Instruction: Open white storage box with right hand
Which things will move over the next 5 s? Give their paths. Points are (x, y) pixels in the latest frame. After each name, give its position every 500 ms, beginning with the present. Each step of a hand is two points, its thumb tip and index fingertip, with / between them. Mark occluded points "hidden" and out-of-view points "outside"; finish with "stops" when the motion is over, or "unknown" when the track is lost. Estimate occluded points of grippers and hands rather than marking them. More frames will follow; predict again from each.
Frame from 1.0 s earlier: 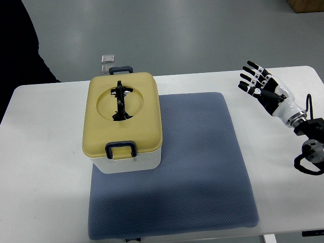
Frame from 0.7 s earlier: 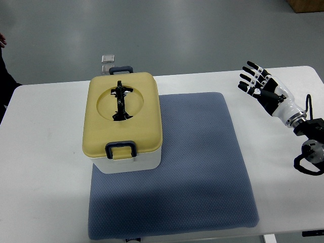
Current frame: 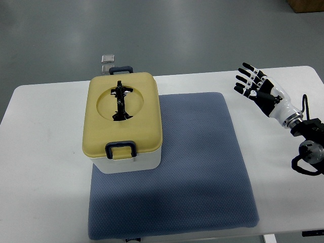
right robot hand: (245, 93)/(236, 76) (243, 92)/(234, 75) (229, 90)/(232, 66) (211, 70)/(198, 35) (186, 58)/(155, 17) (138, 79)/(85, 59) (125, 103)/(72, 98) (134, 104)/(89, 101) (135, 103)/(109, 105) (133, 100)/(120, 102) (128, 96)/(116, 98)

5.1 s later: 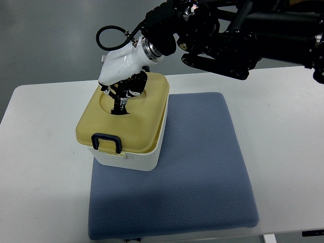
yellow lid with black handle: (125, 112) (113, 113) (110, 95) (123, 58) (167, 52) (221, 70) (238, 105) (222, 117) (207, 126) (204, 132) (204, 133)
right robot hand: (127, 95)/(115, 97) (116, 90)/(103, 91) (121, 68)/(106, 67) (138, 32)/(124, 28) (183, 29)/(170, 24) (235, 50)/(224, 47) (251, 87)/(240, 85) (235, 100)/(224, 99) (217, 113)/(207, 112) (217, 121)/(194, 112) (218, 108)/(186, 85)

